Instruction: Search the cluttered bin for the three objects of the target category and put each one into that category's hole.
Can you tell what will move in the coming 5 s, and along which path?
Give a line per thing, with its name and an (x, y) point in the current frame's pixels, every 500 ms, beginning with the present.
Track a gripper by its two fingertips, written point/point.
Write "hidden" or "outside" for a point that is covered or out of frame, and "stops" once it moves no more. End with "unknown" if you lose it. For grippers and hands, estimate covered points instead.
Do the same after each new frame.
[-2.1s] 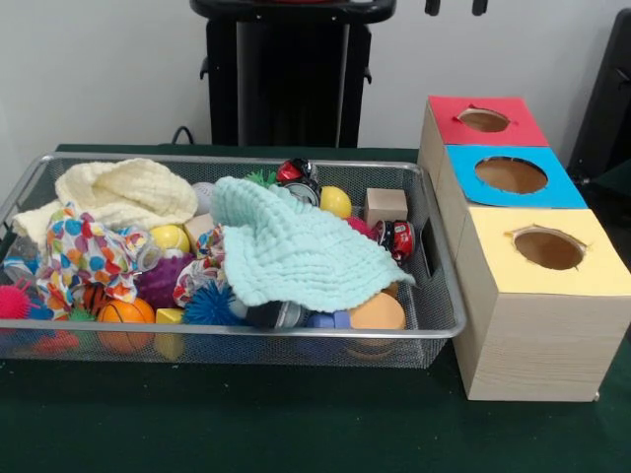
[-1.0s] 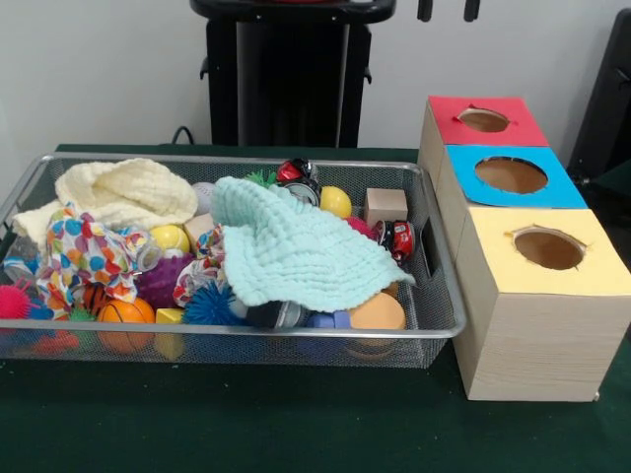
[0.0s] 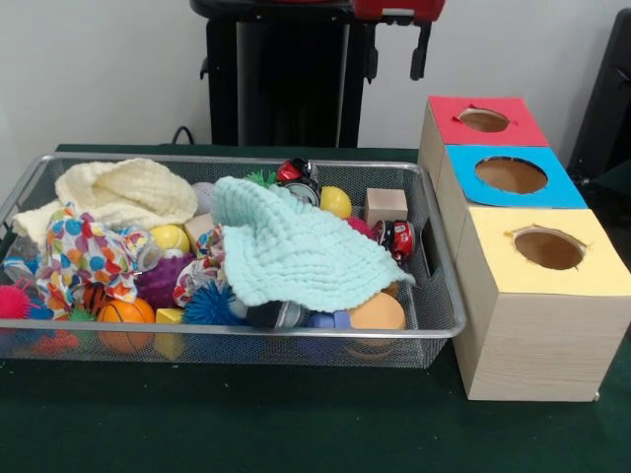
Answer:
gripper: (403, 77)/(370, 76) (357, 48)/(323, 46) (340, 67)/(308, 64) (339, 99)/(309, 97) (323, 119)/(294, 118) (300, 122)/(270, 120) (268, 120)/(239, 118) (239, 119)/(210, 117) (196, 140)/(167, 137) (172, 166)/(142, 164) (151, 187)/(120, 185)

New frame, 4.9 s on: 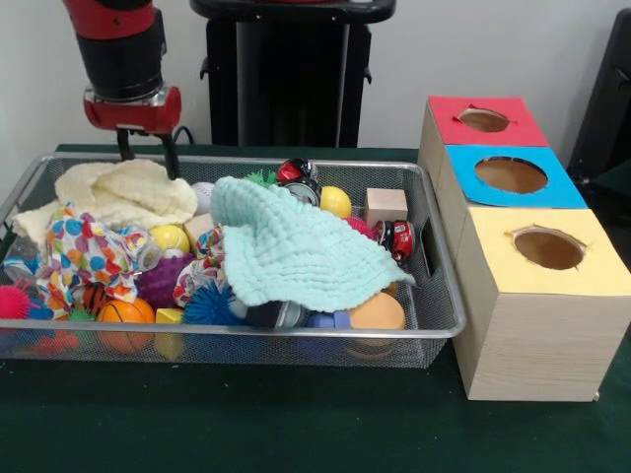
cream cloth: (112, 202) (96, 209) (80, 213) (88, 210) stops
gripper: (162, 179)/(131, 176) (130, 202)/(99, 199) (101, 217)/(71, 214) (89, 176)/(55, 172) (97, 142)/(61, 138) (124, 152)/(87, 149) (143, 173)/(107, 171) (139, 183)/(103, 182) (124, 188)/(86, 186) (107, 207)/(68, 204) (110, 232)/(71, 230)

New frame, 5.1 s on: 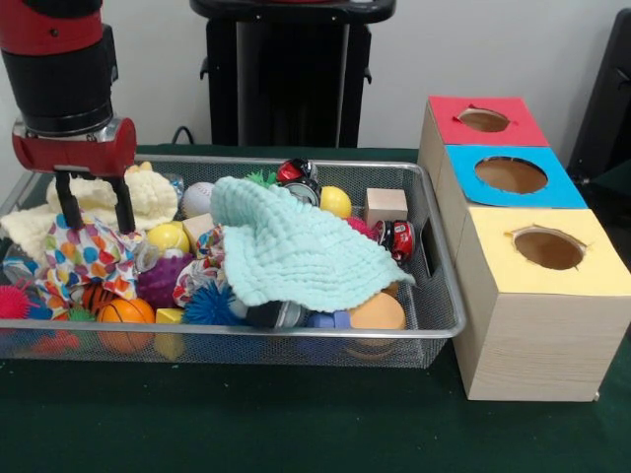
polka-dot wrapping paper: (86, 259) (87, 262) (89, 266) (92, 267) (91, 267) (87, 259) (70, 207) (92, 169) (171, 137) (267, 114) (335, 98)
gripper: (113, 235)/(75, 233) (123, 248)/(85, 247) (128, 263)/(91, 262) (115, 265)/(112, 264) (113, 265)/(113, 265) (98, 236)/(98, 236) (78, 174)/(78, 174) (115, 129)/(115, 129) (204, 102)/(204, 102) (298, 83)/(298, 83) (358, 68)/(358, 68)

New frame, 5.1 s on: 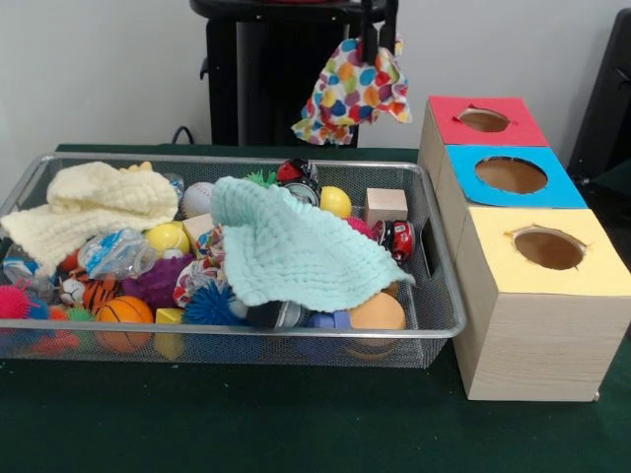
polka-dot wrapping paper: (356, 94) (408, 84) (463, 77) (479, 88) (500, 107) (529, 119) (552, 124) (548, 149) (534, 172) (528, 179) (524, 189)
gripper: (378, 64)/(378, 64) (433, 56)/(433, 56) (483, 53)/(483, 53) (498, 68)/(498, 68) (520, 95)/(520, 95) (557, 98)/(557, 98) (578, 95)/(578, 95) (567, 132)/(567, 132) (547, 159)/(547, 159) (543, 166)/(543, 166) (544, 178)/(544, 178)

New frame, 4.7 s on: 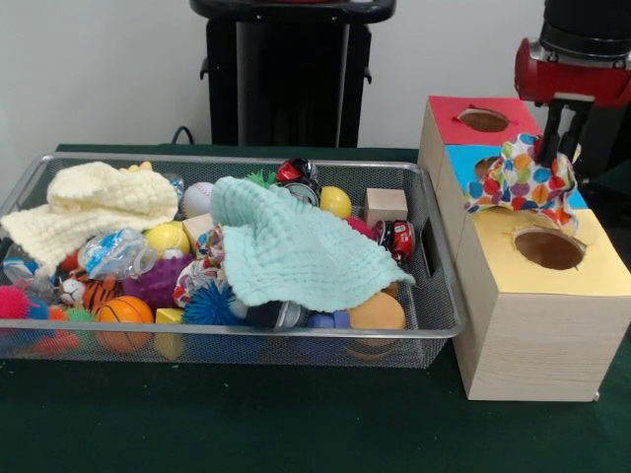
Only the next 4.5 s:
polka-dot wrapping paper: (525, 181) (524, 194) (519, 202) (517, 208) (522, 217) (526, 224) (527, 233) (534, 246) stops
gripper: (543, 168)/(543, 168) (543, 182)/(543, 182) (536, 199)/(536, 199) (542, 218)/(542, 218) (550, 231)/(550, 231) (552, 248)/(552, 248) (552, 264)/(552, 264) (541, 281)/(541, 281) (541, 291)/(537, 290) (549, 293)/(517, 289)

